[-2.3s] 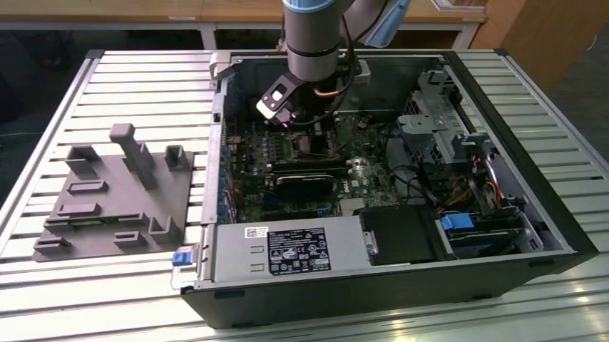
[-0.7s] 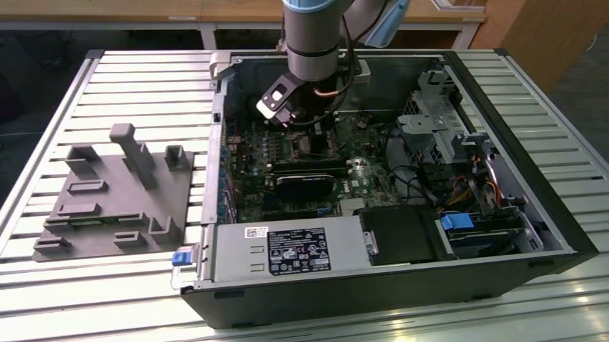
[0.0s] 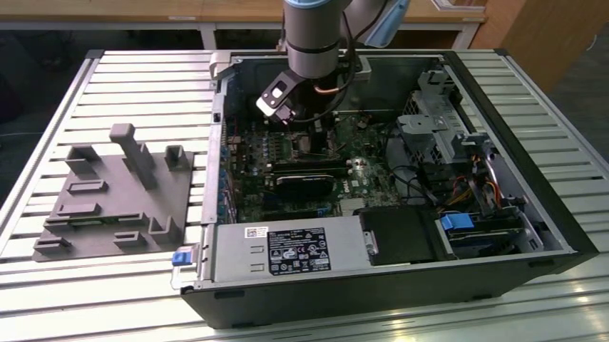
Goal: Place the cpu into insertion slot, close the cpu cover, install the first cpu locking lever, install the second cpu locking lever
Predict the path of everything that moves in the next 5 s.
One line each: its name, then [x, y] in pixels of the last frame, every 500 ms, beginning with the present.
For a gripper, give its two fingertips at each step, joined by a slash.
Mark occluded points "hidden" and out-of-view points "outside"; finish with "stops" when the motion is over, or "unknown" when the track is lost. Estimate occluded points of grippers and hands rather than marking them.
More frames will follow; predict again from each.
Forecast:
gripper: [315, 158]/[312, 139] [315, 157]/[312, 137] [315, 153]/[313, 140] [314, 149]/[313, 143] [314, 146]/[314, 146] [314, 145]/[314, 145] [314, 144]/[314, 144] [314, 143]/[314, 143] [314, 142]/[314, 141] [314, 139]/[314, 139] [315, 134]/[315, 134]

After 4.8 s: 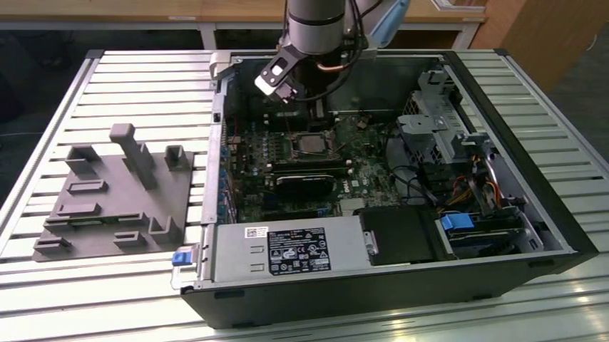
gripper: [315, 137]/[315, 136] [315, 131]/[315, 131] [315, 127]/[315, 127] [315, 130]/[315, 130] [317, 132]/[317, 132] [325, 132]/[325, 132] [333, 132]/[333, 131] [338, 131]/[338, 131] [342, 131]/[342, 131] [347, 130]/[346, 130] [350, 129]/[350, 129]

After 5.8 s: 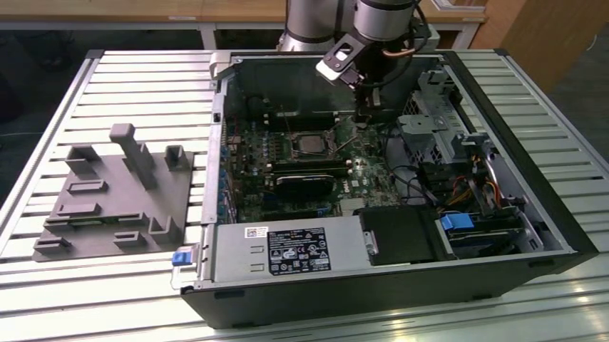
metal CPU socket cover: [344, 136] [344, 136] [344, 136] [344, 136] [344, 136] [341, 134] [337, 132] [335, 131] stops
gripper: [359, 128]/[358, 127] [362, 128]/[362, 127] [363, 129]/[363, 128] [362, 131]/[362, 130] [359, 131]/[359, 131] [355, 132]/[355, 131] [349, 132]/[349, 132] [347, 132]/[347, 132] stops

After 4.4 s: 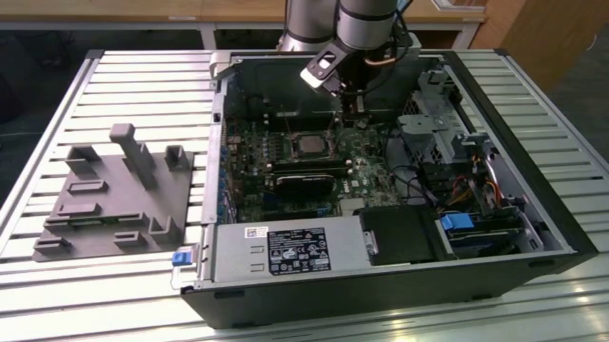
metal CPU socket cover: [334, 130] [332, 130] [331, 130] [329, 130] [319, 134] [313, 142] stops
gripper: [345, 132]/[345, 132] [343, 133]/[343, 133] [341, 133]/[341, 133] [338, 134]/[338, 134] [336, 134]/[335, 134] [333, 135]/[333, 135] [331, 136]/[331, 135] [327, 137]/[327, 137] [324, 138]/[324, 138] stops

